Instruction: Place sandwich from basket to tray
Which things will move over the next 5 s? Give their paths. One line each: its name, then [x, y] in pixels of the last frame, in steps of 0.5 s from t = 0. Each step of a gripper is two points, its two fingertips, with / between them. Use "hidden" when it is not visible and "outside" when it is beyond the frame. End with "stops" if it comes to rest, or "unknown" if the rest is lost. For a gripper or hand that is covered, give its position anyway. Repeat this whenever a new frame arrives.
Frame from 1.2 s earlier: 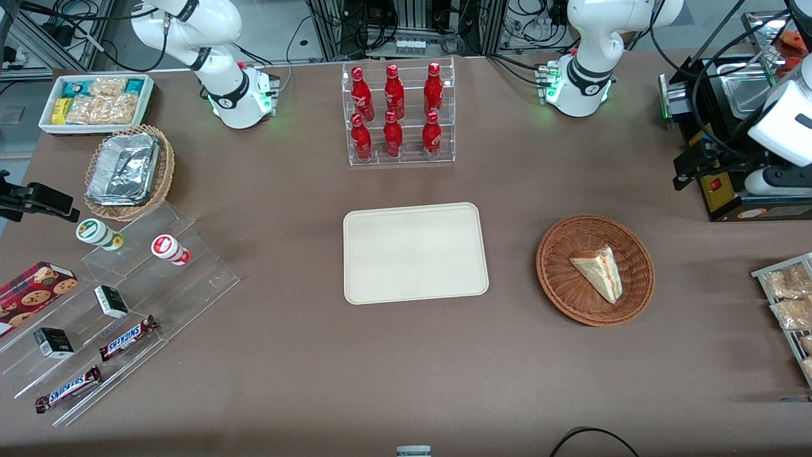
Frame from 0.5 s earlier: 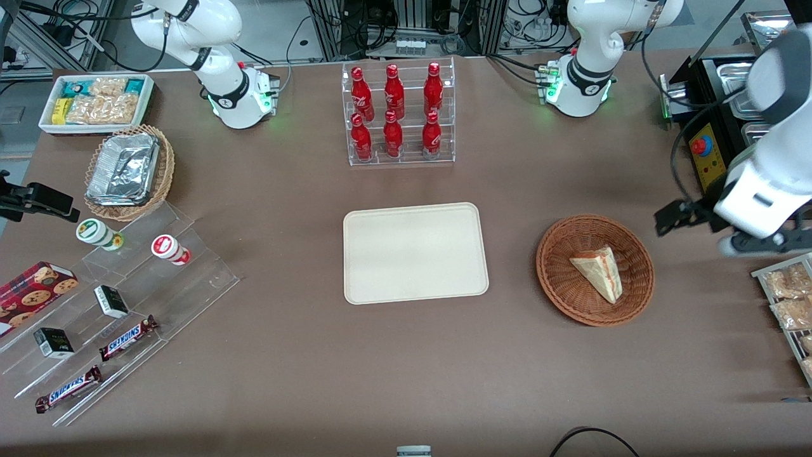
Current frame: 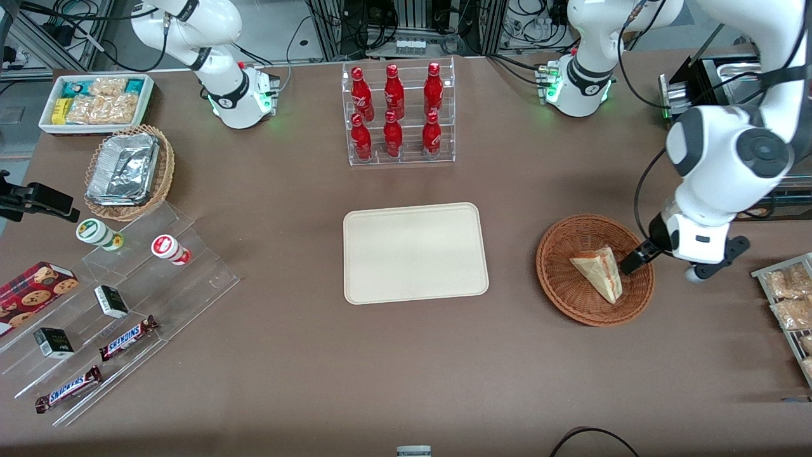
triangular sandwich: [600, 272] [599, 273] [597, 273] [598, 272] [597, 256] [530, 250] [457, 252] [424, 255] [410, 254] stops
gripper: [626, 271]/[655, 250] [608, 275]/[631, 253] [587, 284]/[608, 262] [591, 275]/[601, 266] [601, 253]/[607, 248] [526, 244]/[534, 241] [450, 236]/[458, 235] [421, 246]/[428, 245] [408, 249]/[415, 248] [402, 252]/[420, 251] [397, 247]/[433, 241]

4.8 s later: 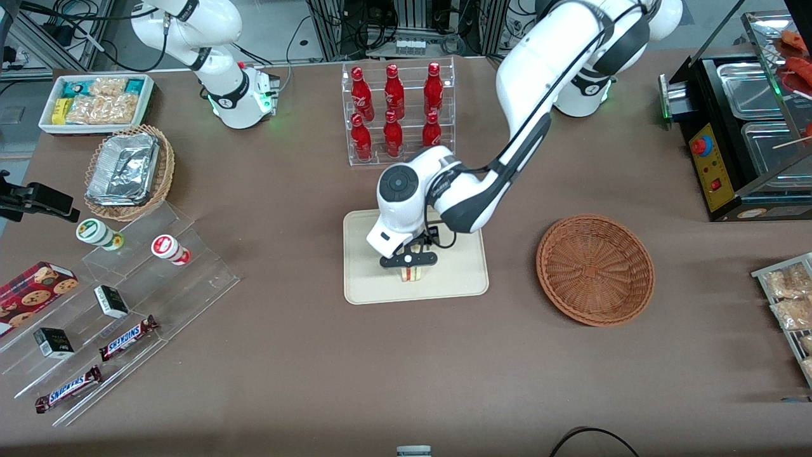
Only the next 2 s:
gripper: [394, 251]/[426, 248] [427, 248]/[466, 236] [523, 225]/[567, 208] [654, 178]/[706, 170] [674, 167]/[727, 167]

